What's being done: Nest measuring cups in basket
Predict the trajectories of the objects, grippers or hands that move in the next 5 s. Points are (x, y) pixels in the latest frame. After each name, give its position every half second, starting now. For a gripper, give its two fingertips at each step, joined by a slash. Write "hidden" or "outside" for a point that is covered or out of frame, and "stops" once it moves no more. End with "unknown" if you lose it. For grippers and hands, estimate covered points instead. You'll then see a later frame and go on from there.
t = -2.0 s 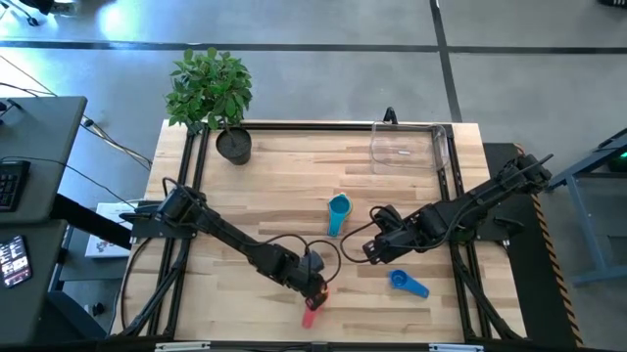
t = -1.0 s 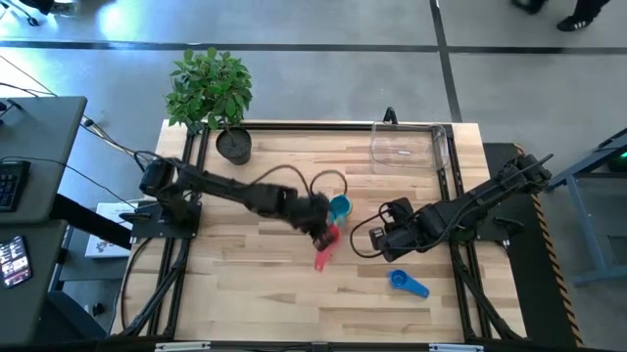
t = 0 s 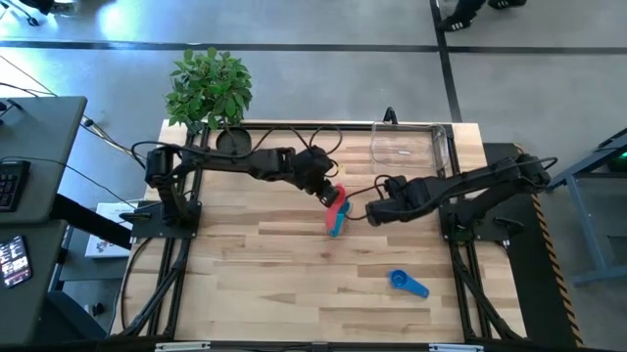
robot's left gripper: (334, 192)/(334, 192) (334, 195)/(334, 195) (335, 198)/(335, 198) (335, 196)/(336, 196) (334, 198)/(335, 199) (334, 198)/(335, 199) (335, 199)/(336, 200) (334, 197)/(337, 200) (335, 202)/(337, 204) (320, 223)/(322, 227) (319, 218)/(321, 222)
robot's right gripper: (389, 210)/(392, 209) (385, 205)/(389, 205) (385, 205)/(389, 205) (385, 205)/(389, 205) (386, 206)/(389, 205) (386, 206)/(389, 205) (385, 207)/(388, 206) (383, 207)/(386, 206) (383, 213)/(386, 212) (362, 224)/(365, 223) (350, 232)/(353, 231)

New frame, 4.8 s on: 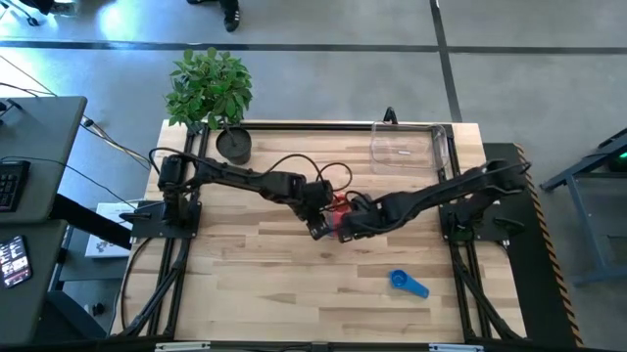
blue measuring cup: (408, 284) (408, 284) (408, 284) (408, 284) (408, 284) (408, 284) (408, 284) (408, 284) (406, 285) (391, 285) (360, 262)
robot's left gripper: (319, 221)/(321, 225) (318, 213)/(320, 218) (319, 212)/(320, 217) (319, 212)/(321, 217) (318, 210)/(320, 215) (317, 190)/(319, 195) (315, 177)/(317, 182) (315, 175)/(317, 179) (314, 175)/(317, 179) (297, 182)/(299, 187) (278, 178)/(279, 184)
robot's right gripper: (355, 230)/(358, 229) (348, 227)/(351, 227) (343, 226)/(346, 226) (346, 233)/(349, 232) (376, 240)/(379, 239) (394, 260)/(395, 258) (400, 271)/(402, 267) (400, 274)/(402, 269) (400, 273)/(401, 271) (394, 273)/(394, 273) (355, 256)/(355, 256)

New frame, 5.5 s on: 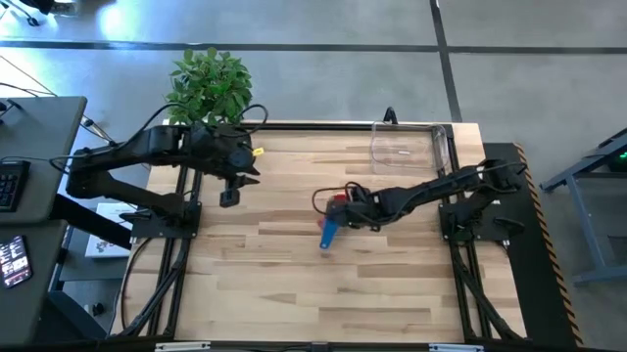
blue measuring cup: (330, 226) (329, 221) (332, 213) stops
robot's left gripper: (259, 174)/(259, 181) (250, 170)/(250, 177) (249, 170)/(249, 177) (248, 171)/(247, 178) (247, 172)/(247, 178) (246, 172)/(246, 179) (245, 171)/(247, 177) (244, 164)/(247, 169) stops
robot's right gripper: (340, 219)/(340, 219) (342, 213)/(342, 213) (346, 207)/(346, 207) (348, 205)/(349, 206) (348, 204)/(350, 206) (315, 184)/(317, 184) (305, 169)/(307, 167) (307, 176)/(309, 174) (310, 202)/(311, 199) (316, 214)/(317, 211) (324, 217)/(326, 215)

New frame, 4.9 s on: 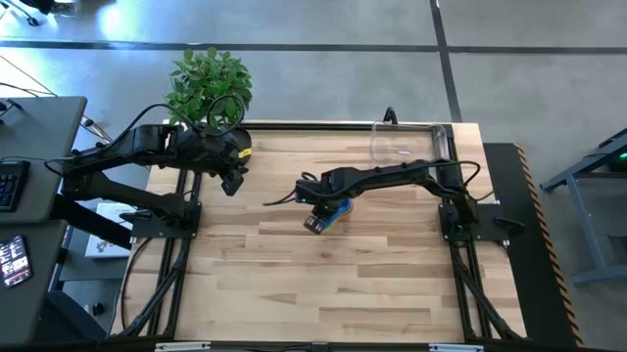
robot's left gripper: (244, 165)/(247, 169) (244, 165)/(247, 169) (245, 172)/(248, 177) (241, 200)/(242, 207) (231, 213)/(230, 220) (227, 216)/(224, 223) (234, 224)/(231, 229) (241, 225)/(239, 231) stops
robot's right gripper: (321, 215)/(323, 213) (329, 222)/(330, 220) (327, 223)/(329, 221) (313, 225)/(315, 223) (296, 238)/(298, 237) (294, 243)/(296, 242) (285, 234)/(288, 234) (267, 229)/(269, 229) (257, 211)/(258, 210) (298, 187)/(301, 185) (330, 201)/(333, 200)

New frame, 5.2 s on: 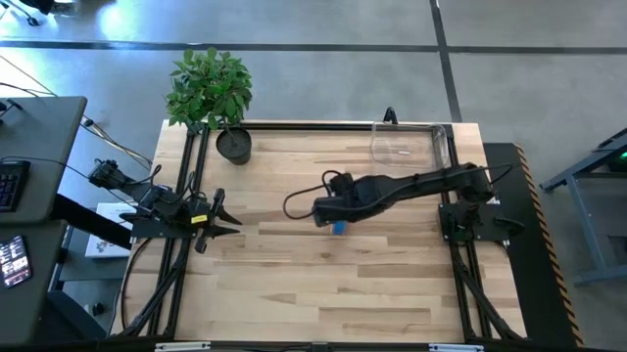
robot's right gripper: (337, 208)/(340, 207) (336, 214)/(341, 213) (327, 212)/(343, 210) (328, 217)/(347, 220) (329, 220)/(348, 223) (331, 218)/(349, 221) (332, 221)/(345, 223) (337, 224)/(345, 225) stops

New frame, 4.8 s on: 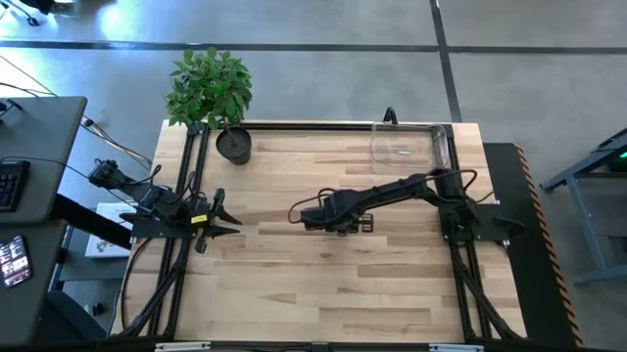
blue measuring cup: (341, 214) (343, 210) hidden hidden hidden hidden hidden (403, 136) (399, 139) (400, 144) (401, 149)
robot's right gripper: (338, 227)/(346, 227) (340, 222)/(348, 222) (341, 217)/(349, 218) (346, 213)/(354, 213) (362, 196)/(370, 197) (377, 168)/(386, 168) (396, 157)/(404, 157) (407, 151)/(414, 148) (406, 151)/(411, 146) (405, 158)/(409, 153) (406, 161)/(411, 155)

